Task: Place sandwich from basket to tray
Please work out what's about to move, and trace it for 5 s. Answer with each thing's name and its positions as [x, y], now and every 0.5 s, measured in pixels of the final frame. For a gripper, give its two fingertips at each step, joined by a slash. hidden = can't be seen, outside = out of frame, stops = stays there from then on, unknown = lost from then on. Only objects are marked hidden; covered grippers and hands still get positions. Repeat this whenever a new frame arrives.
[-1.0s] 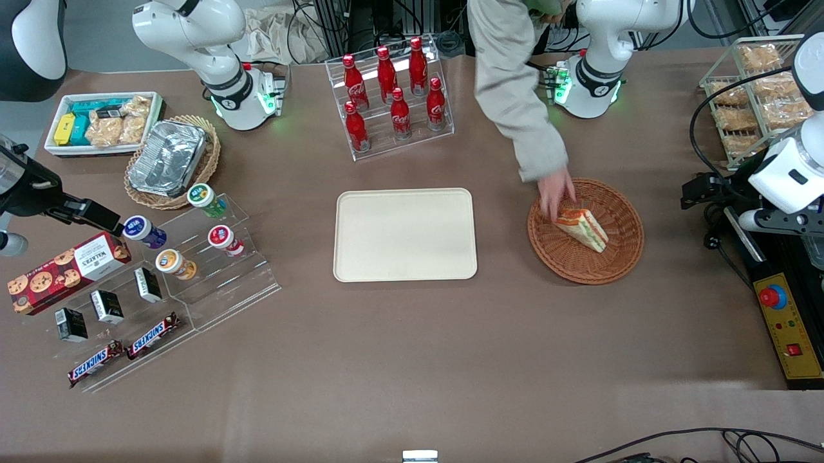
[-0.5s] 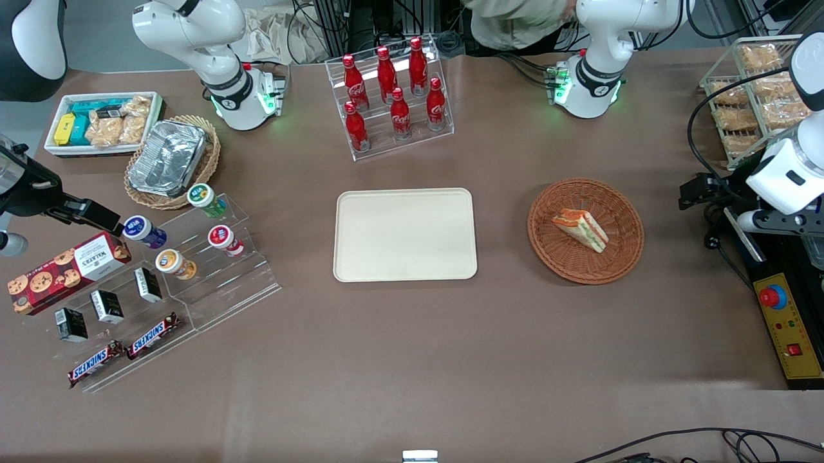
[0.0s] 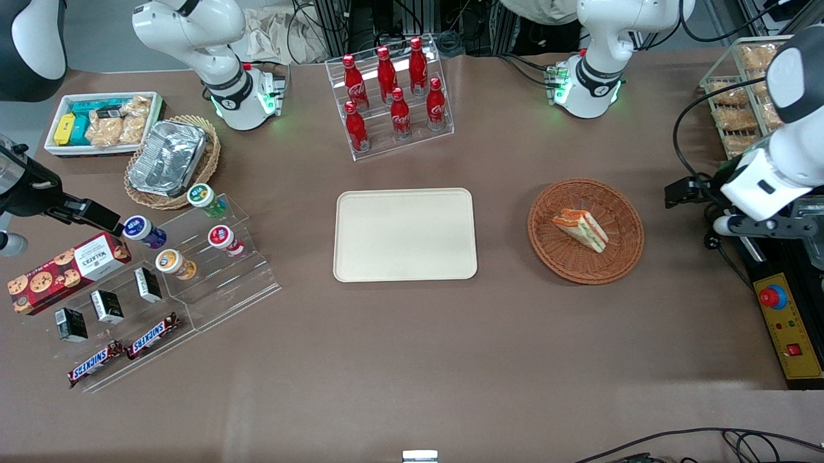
wrapped triangular sandwich: [582, 229] [582, 229] [582, 229] [582, 229] [582, 229] [585, 227] [588, 226] [594, 224] [613, 217] [629, 210] [626, 210]
right gripper: [666, 198]/[685, 195] [638, 196]/[657, 193] [616, 209]/[635, 203] [594, 222]/[612, 212] [575, 234]/[591, 221] [578, 233]/[593, 221] [581, 231]/[596, 220] [586, 229]/[600, 219] [606, 221]/[620, 212] [621, 208]/[636, 204] [617, 205]/[633, 202]

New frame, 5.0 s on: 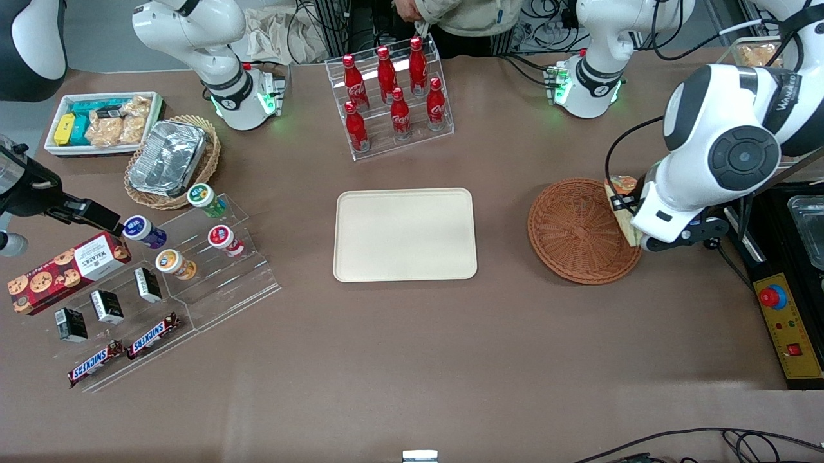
wrapped triangular sandwich: [626, 210] [595, 207] [563, 217] [509, 229] [469, 242] [454, 237] stops
right gripper: [617, 205]/[632, 202] [584, 200]/[601, 199] [551, 210]/[569, 210] [499, 224]/[516, 224] [460, 238]/[477, 237] [445, 235]/[461, 234] [444, 239]/[462, 238] [446, 233]/[469, 231] [507, 225]/[529, 225] [583, 223]/[603, 221] [617, 208]/[638, 207]

